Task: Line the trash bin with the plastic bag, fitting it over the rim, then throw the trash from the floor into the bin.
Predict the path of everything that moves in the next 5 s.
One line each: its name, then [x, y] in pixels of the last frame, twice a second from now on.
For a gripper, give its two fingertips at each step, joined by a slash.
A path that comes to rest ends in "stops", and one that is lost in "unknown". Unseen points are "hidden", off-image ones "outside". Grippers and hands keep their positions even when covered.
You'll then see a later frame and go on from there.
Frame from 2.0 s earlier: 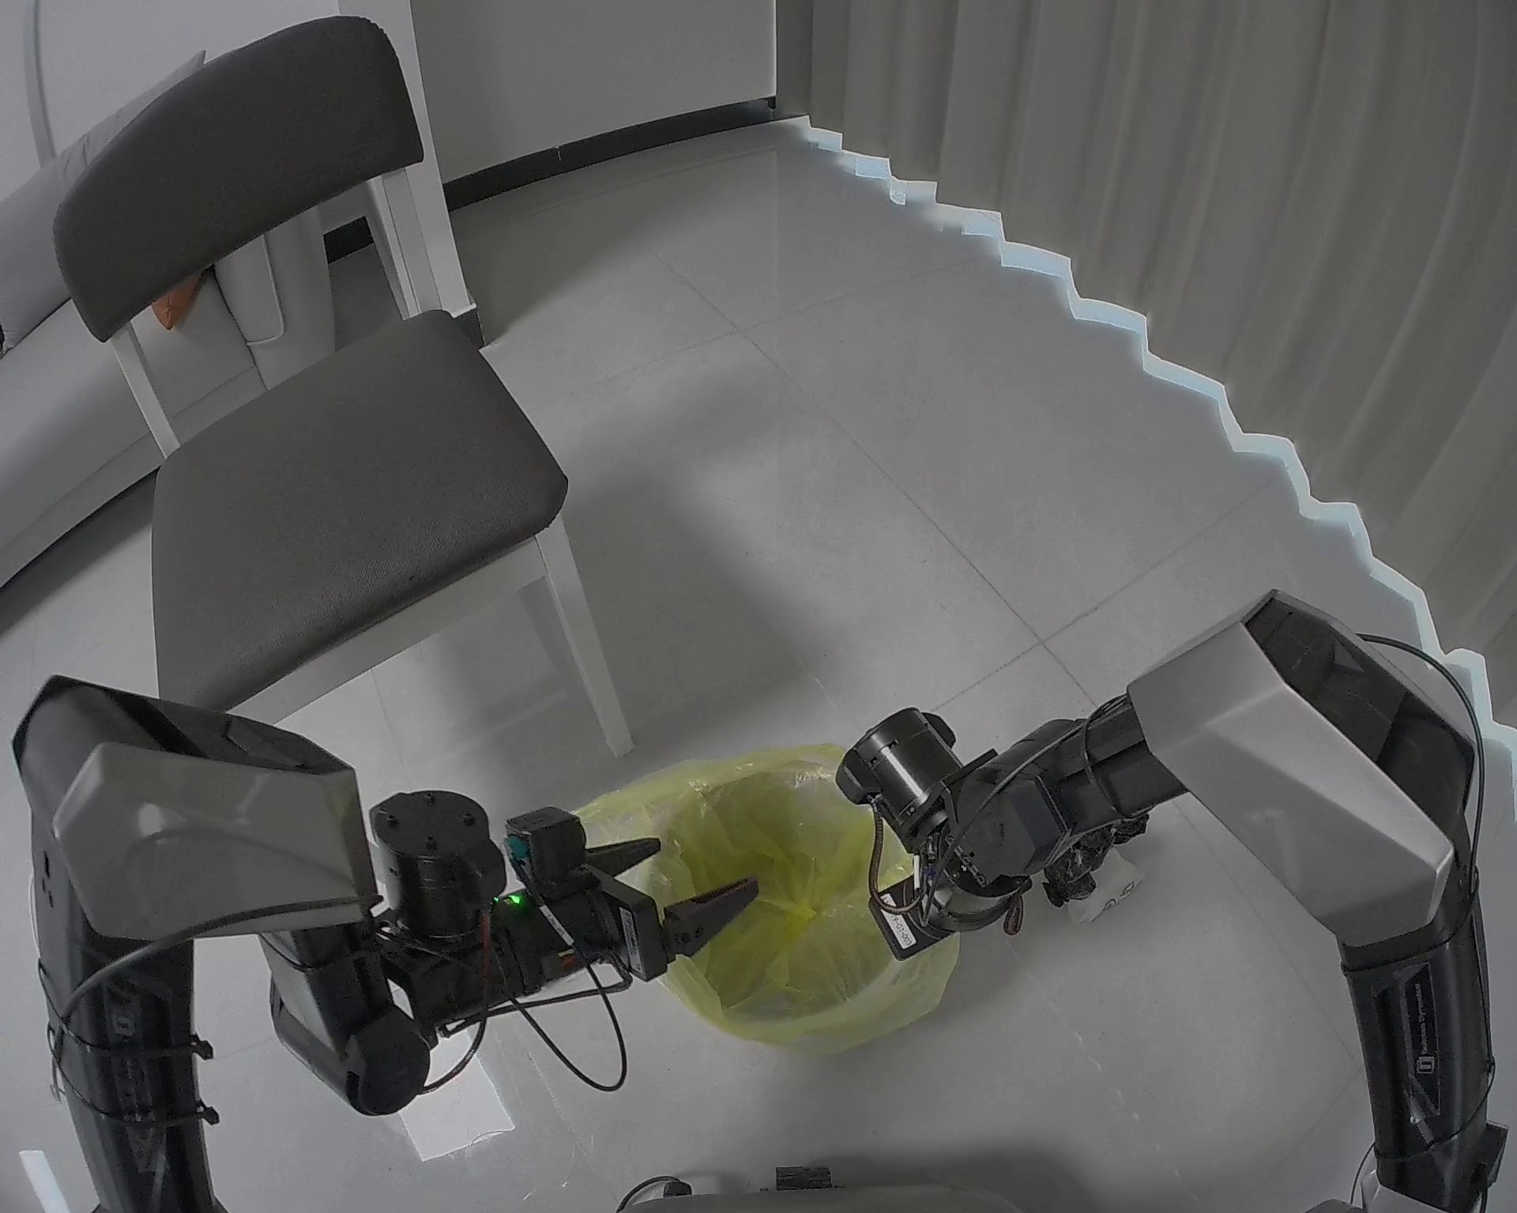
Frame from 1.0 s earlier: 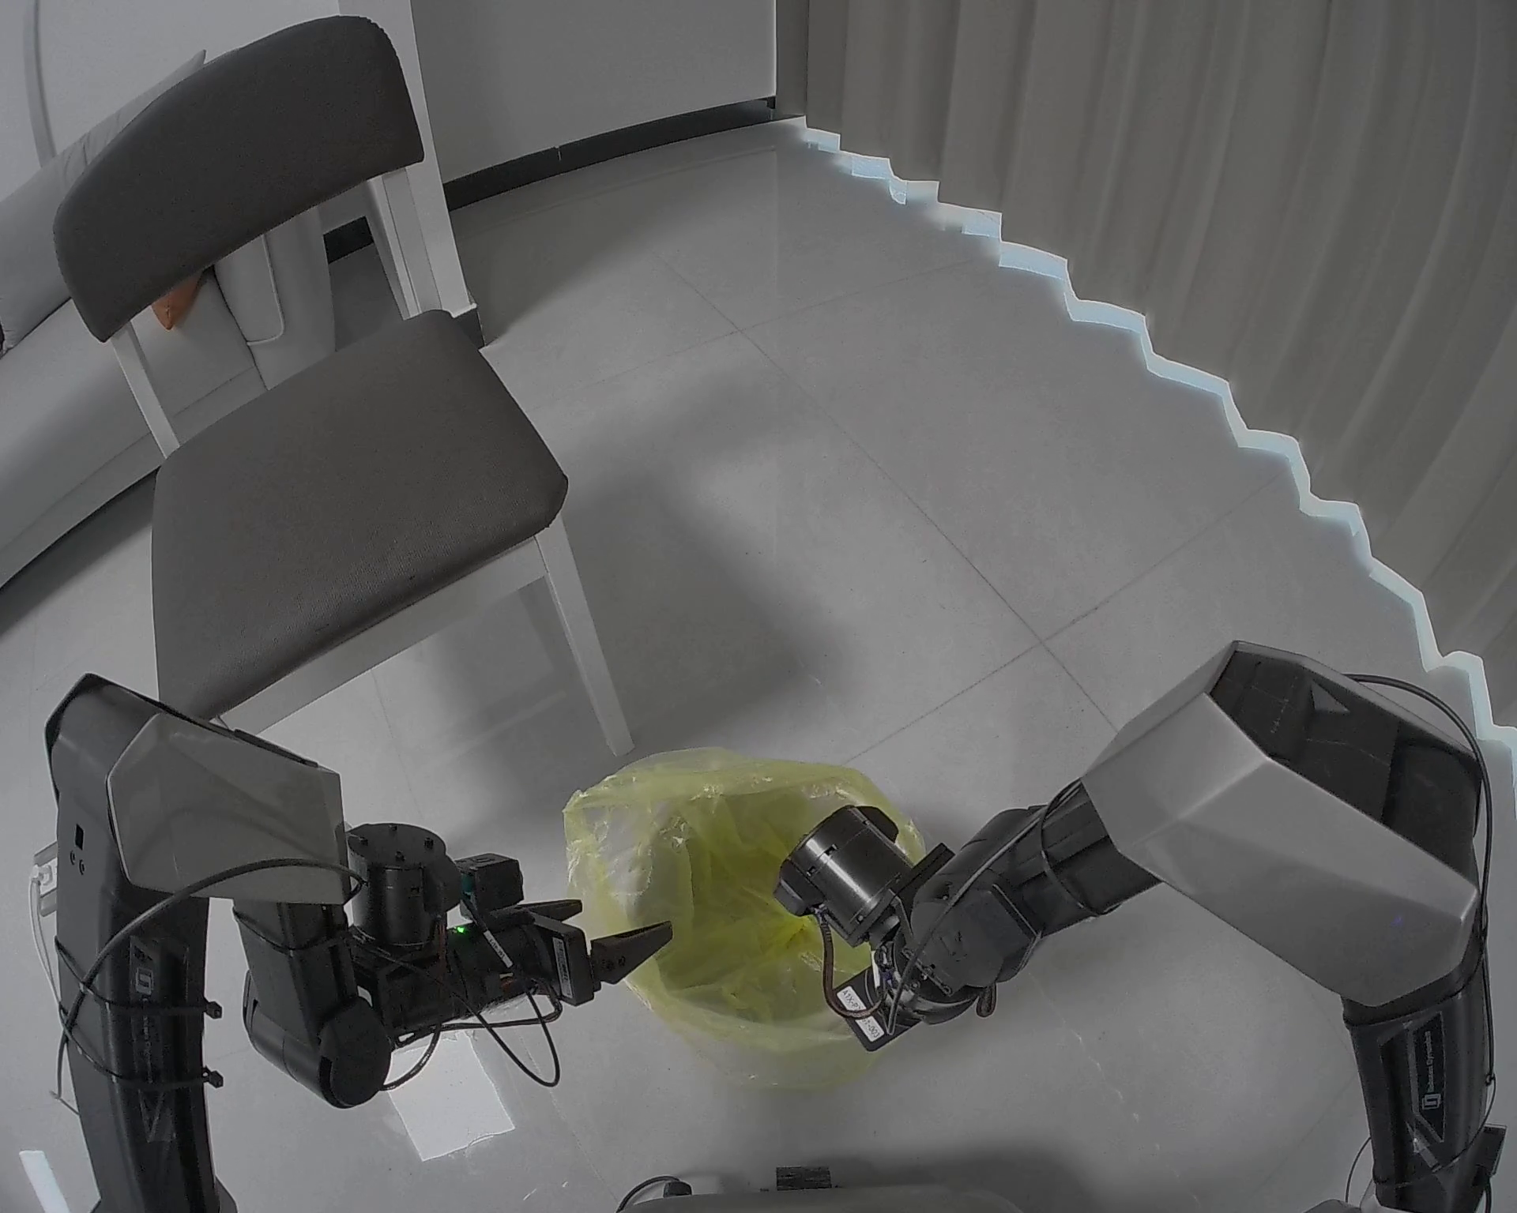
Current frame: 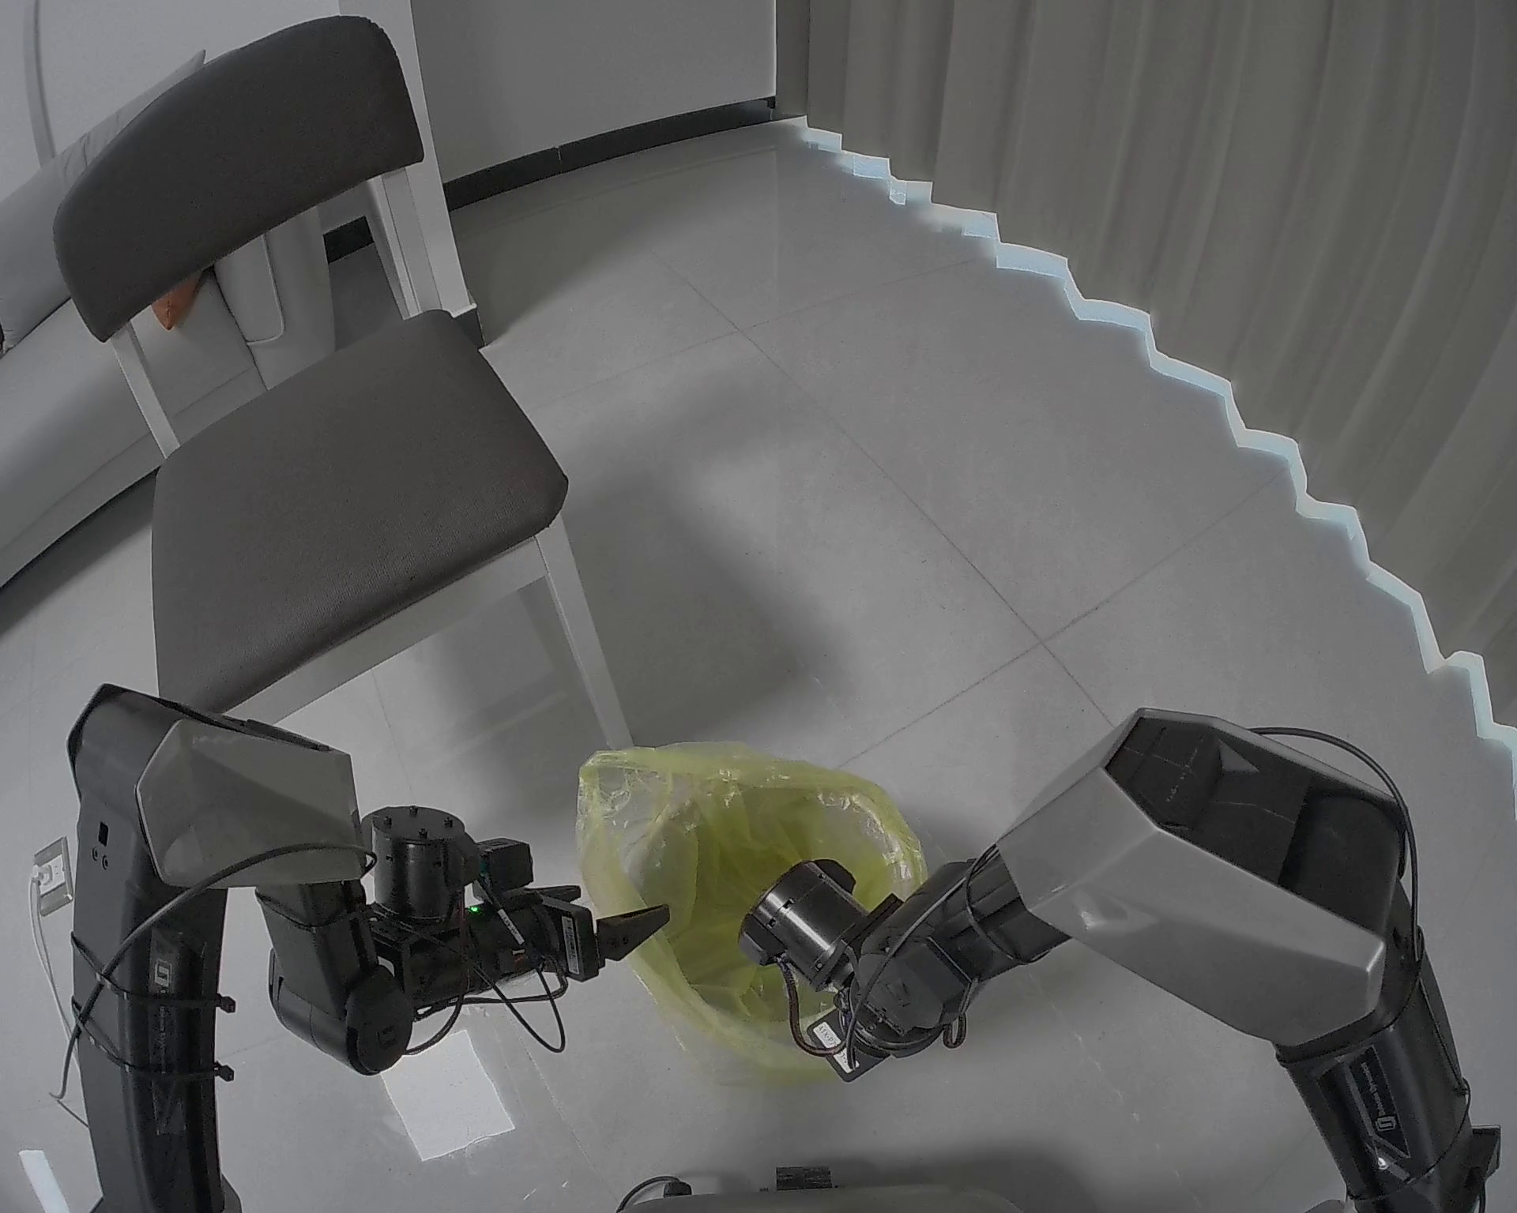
yellow plastic bag: [749, 907] [748, 907] [746, 911] [752, 898] [757, 900] [751, 908] [766, 898] [789, 885] [806, 878] stops
white round trash bin: [770, 896] [767, 897] [762, 899] [766, 892] [768, 887] [762, 890] [774, 885] [797, 872] [811, 862] stops
robot's left gripper: [582, 899]/[667, 922] [616, 910]/[623, 912] [567, 918]/[571, 919] [585, 903]/[590, 904] [596, 904]/[601, 905] [577, 931]/[582, 933] [590, 936]/[594, 938] [615, 920]/[620, 922] [613, 926]/[617, 928] [621, 921]/[625, 923] [628, 907]/[632, 908]
robot's right gripper: [885, 1021]/[890, 1017] [868, 1035]/[873, 1031] [840, 1053]/[845, 1049] [889, 1026]/[894, 1022] [911, 1027]/[916, 1024] [892, 1062]/[897, 1058] [929, 1038]/[934, 1034] [978, 1006]/[982, 1002] [1008, 1024]/[1012, 1020] [1003, 1000]/[1007, 996] [1003, 976]/[1007, 972]

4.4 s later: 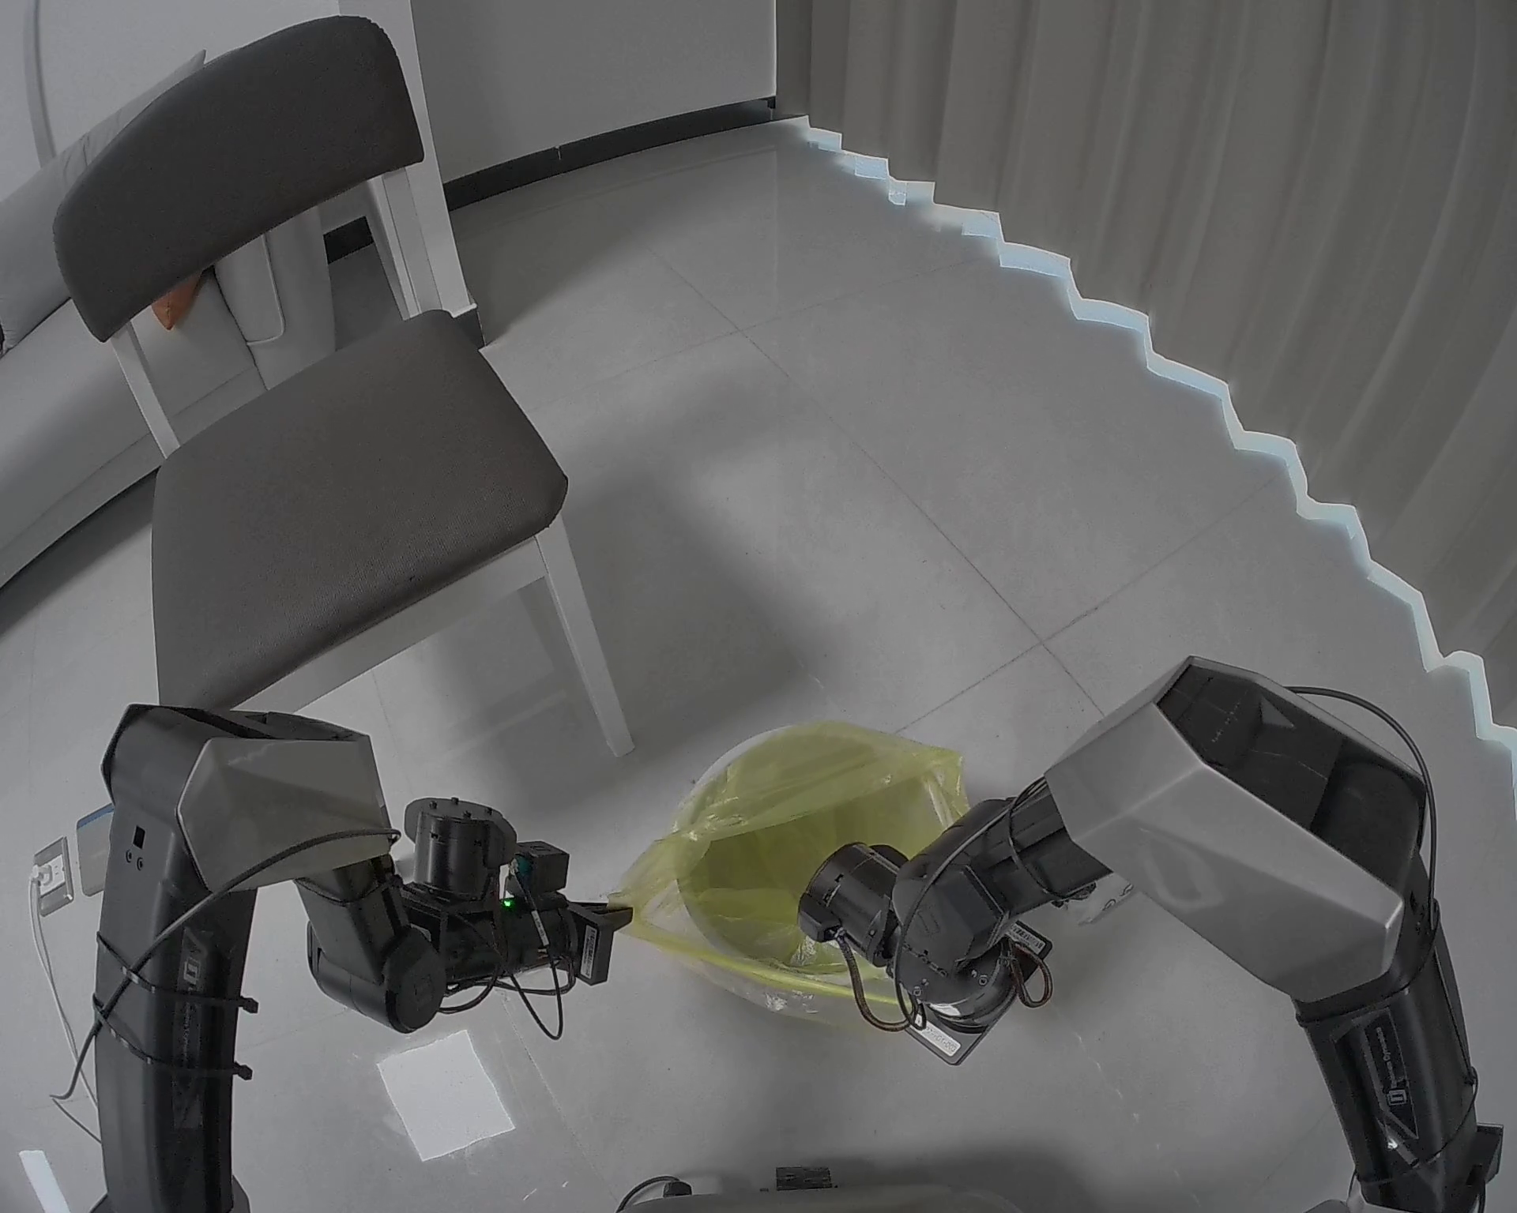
yellow plastic bag: [806, 874] [811, 870] [816, 866] [819, 865] [820, 865] [820, 865] [820, 865] [818, 858] [815, 843] [818, 836] [826, 835]
robot's left gripper: [619, 916]/[624, 918] [624, 916]/[628, 918] [589, 880]/[667, 913] [534, 832]/[617, 861] [631, 783]/[720, 828] [682, 783]/[768, 846] [698, 771]/[775, 831] [747, 730]/[752, 732] [753, 681]/[758, 683] [758, 641]/[763, 642] [779, 639]/[783, 639]
robot's right gripper: [1002, 1003]/[1006, 999] [1001, 981]/[1005, 976] [977, 1000]/[1056, 921] [1000, 914]/[1097, 837] [946, 822]/[1051, 769] [941, 827]/[1048, 773] [959, 790]/[1076, 734] [970, 780]/[1084, 725] [939, 787]/[1048, 734] [931, 768]/[1034, 718] [911, 781]/[1006, 731]

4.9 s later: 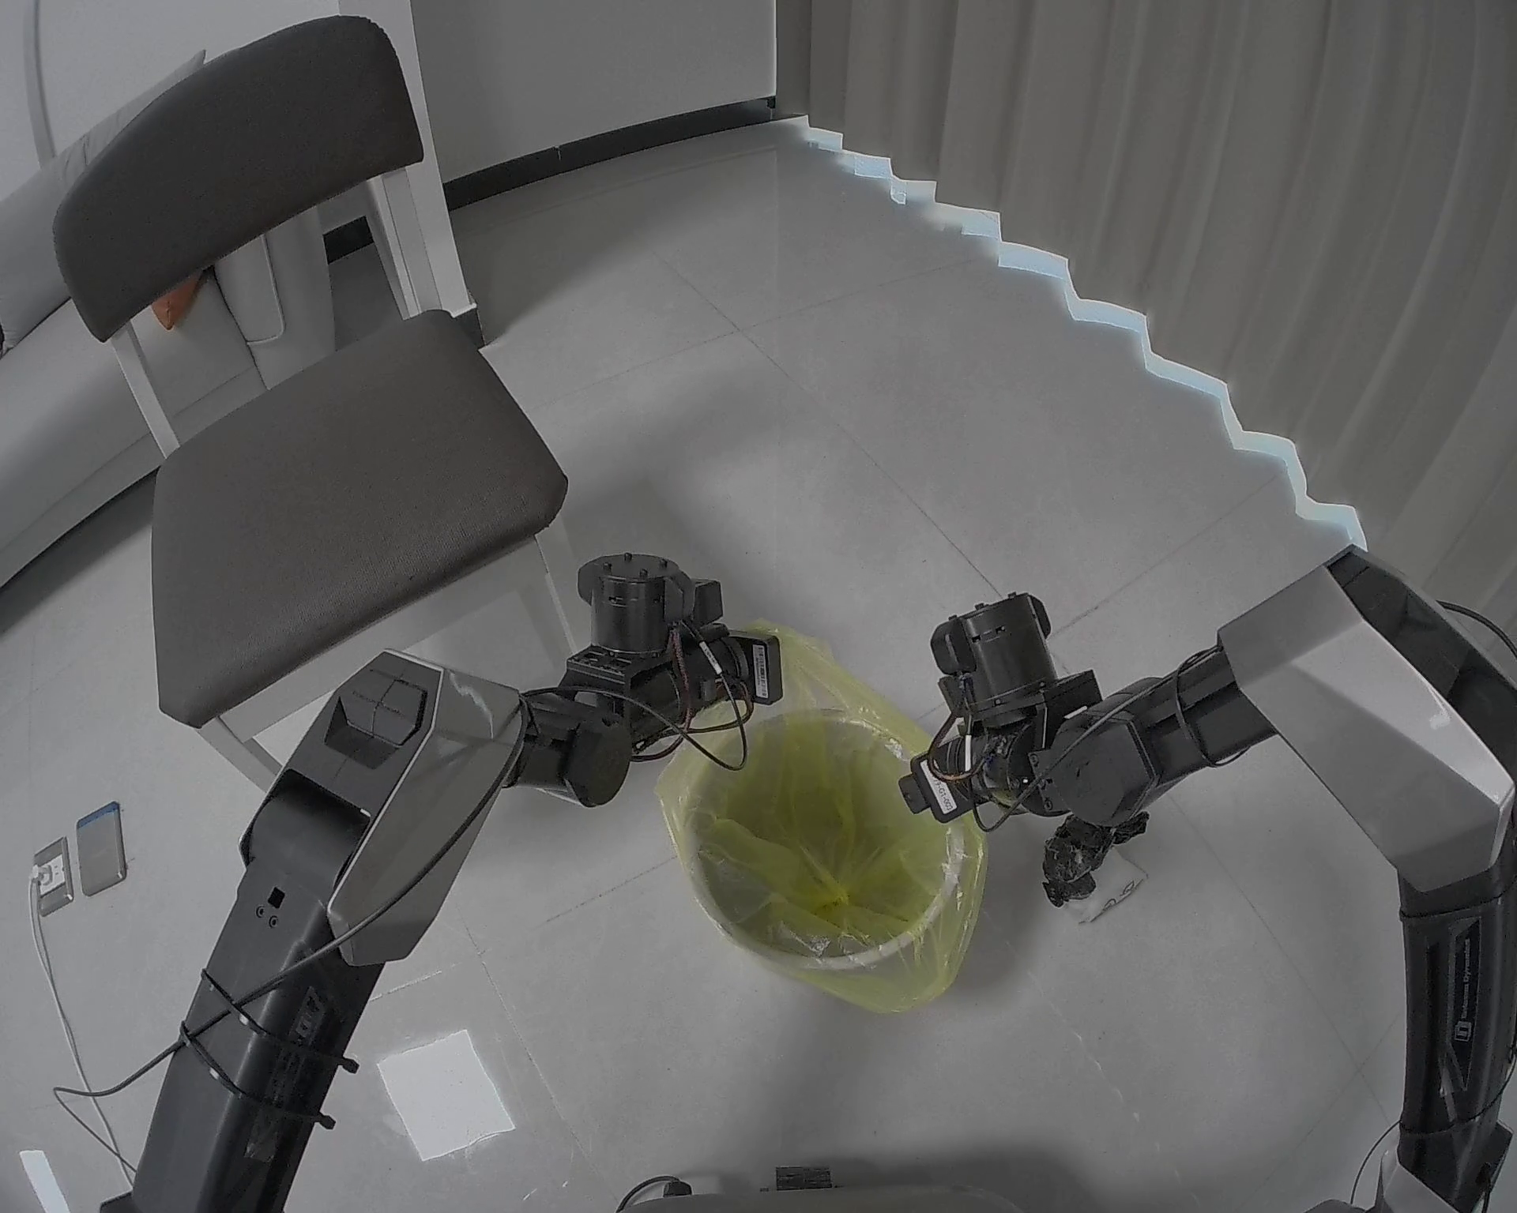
yellow plastic bag: [820, 829] [848, 859] [876, 890] [871, 905] [863, 913] stops
white round trash bin: [825, 848] [860, 870] [896, 891] [891, 904] stops
robot's left gripper: [779, 640]/[784, 640] [779, 635]/[783, 636] [749, 760]/[754, 760] [715, 965]/[719, 965] [707, 991]/[711, 991] [677, 937]/[762, 930] [656, 906]/[745, 908] [636, 899]/[728, 909] [635, 730]/[731, 735] [556, 545]/[681, 529] [386, 847]/[515, 895]
robot's right gripper: [911, 779]/[1013, 729] [944, 741]/[949, 739] [963, 748]/[967, 746] [969, 773]/[973, 771] [982, 768]/[986, 767] [1011, 759]/[1016, 757] [1052, 777]/[1057, 775] [1087, 774]/[1092, 771] [1102, 760]/[1106, 758] [1140, 767]/[1145, 764] [1166, 797]/[1171, 794]

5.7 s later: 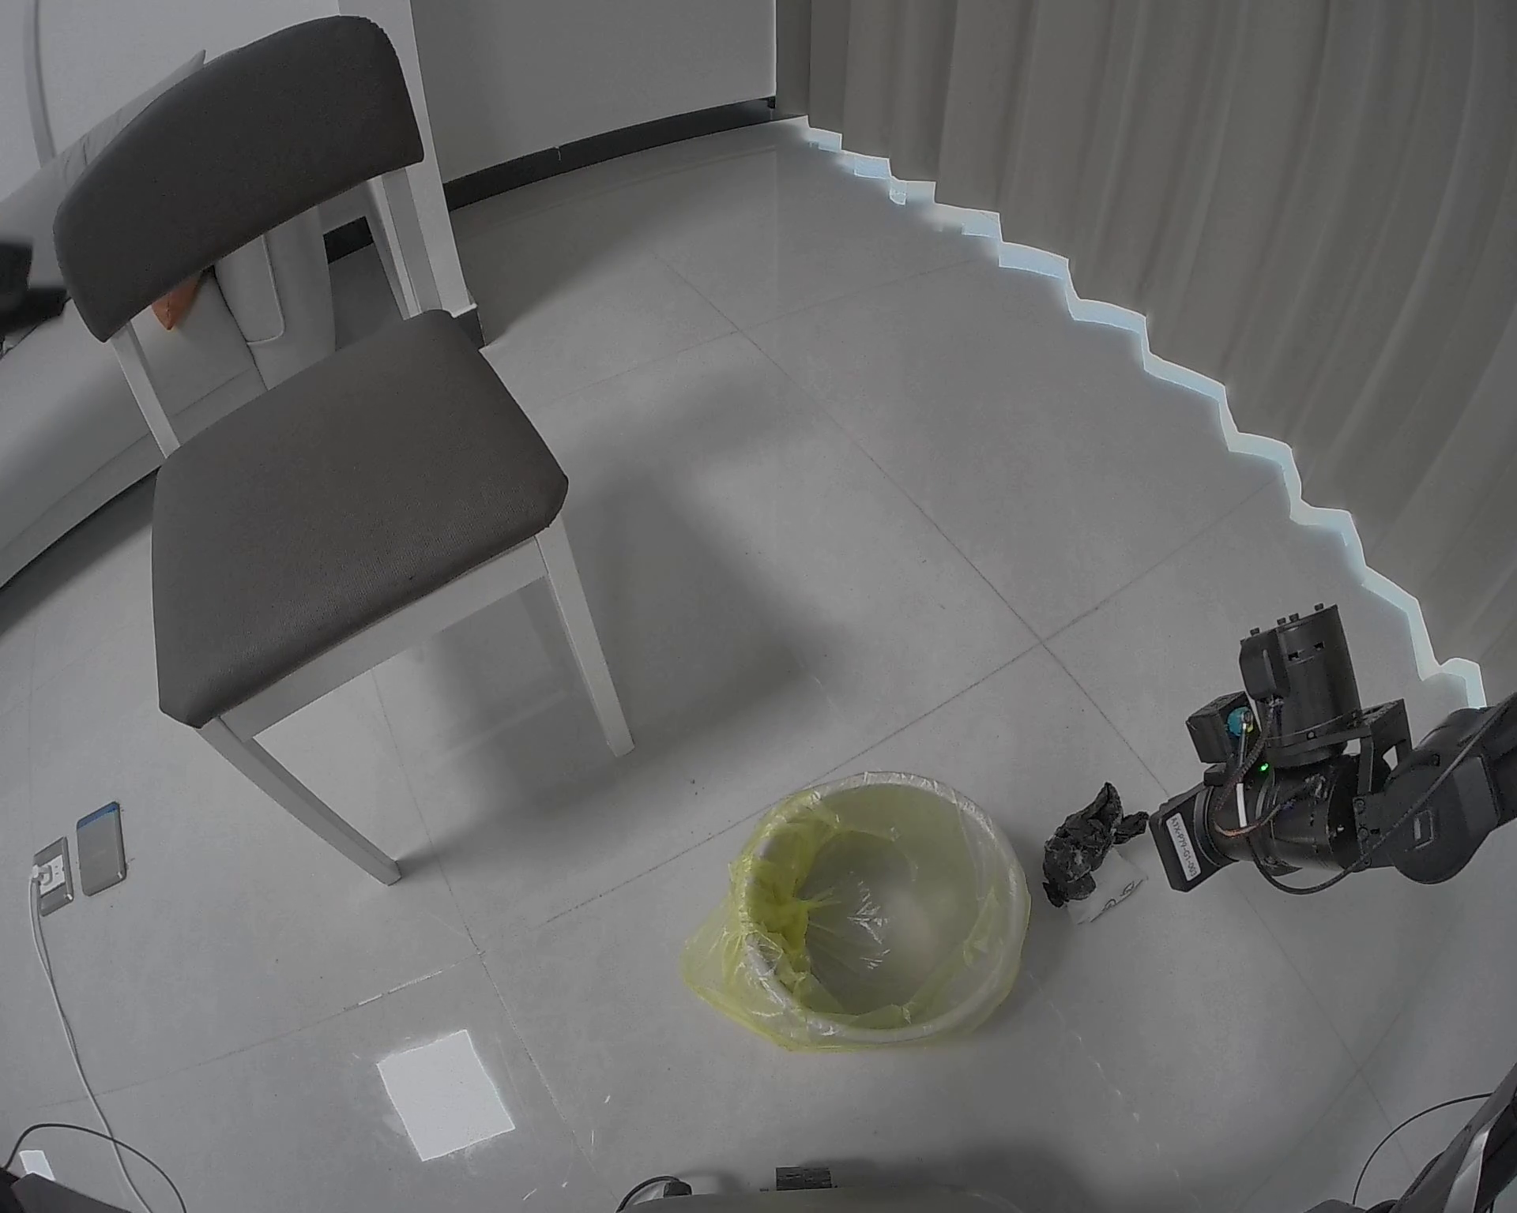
crumpled black plastic trash: [1093, 853] [1093, 853] [1093, 853] [1093, 853] [1093, 853] [1093, 853] [1093, 855] [1094, 834] [1051, 765] [934, 746] [882, 834]
robot's left gripper: [62, 299]/[15, 274] outside outside [261, 167]/[341, 87] [441, 456]/[541, 452] [462, 552]/[559, 558] [464, 547]/[559, 555] [473, 526]/[569, 534] [476, 540]/[571, 549] [485, 544]/[581, 561] [489, 561]/[584, 581]
robot's right gripper: [1168, 810]/[1173, 807] [1165, 829]/[1170, 826] [1170, 825]/[1175, 822] [1189, 794]/[1194, 792] [1136, 806]/[1141, 805] [1073, 818]/[1153, 789] [1081, 820]/[1156, 792] [1122, 817]/[1126, 815] [1116, 738]/[1121, 735] [995, 717]/[1001, 712] [918, 811]/[924, 805]

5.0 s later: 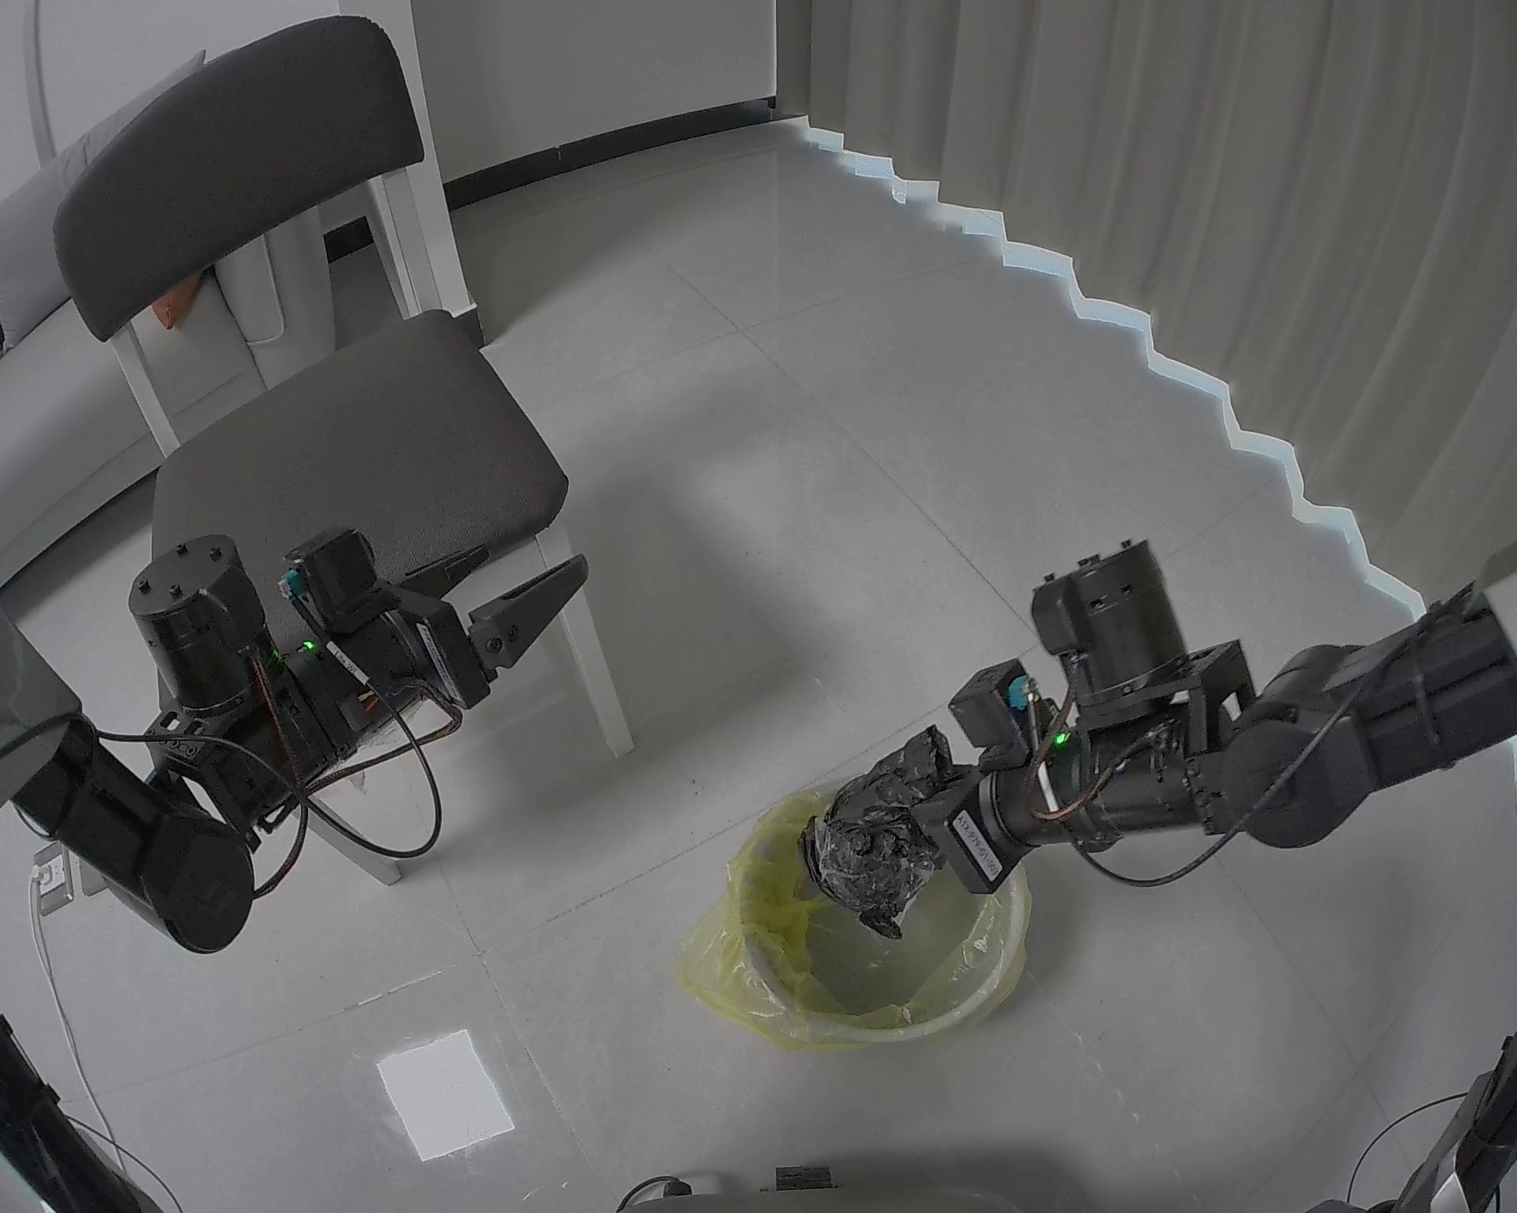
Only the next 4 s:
crumpled black plastic trash: [882, 834] [884, 903] [857, 915] [851, 926] stops
robot's left gripper: [489, 561]/[584, 581] [489, 574]/[584, 595] [493, 582]/[588, 607] [494, 582]/[588, 608] [471, 690]/[563, 704] [273, 633]/[358, 649] [69, 786]/[133, 871] [109, 1001]/[228, 1127] [84, 1006]/[205, 1088]
robot's right gripper: [918, 811]/[924, 805] [910, 881]/[915, 877] [873, 906]/[943, 845] [917, 814]/[1003, 742] [1115, 667]/[1217, 615] [1431, 686]/[1510, 642] outside [1429, 1022]/[1512, 961] [1431, 1016]/[1515, 959]

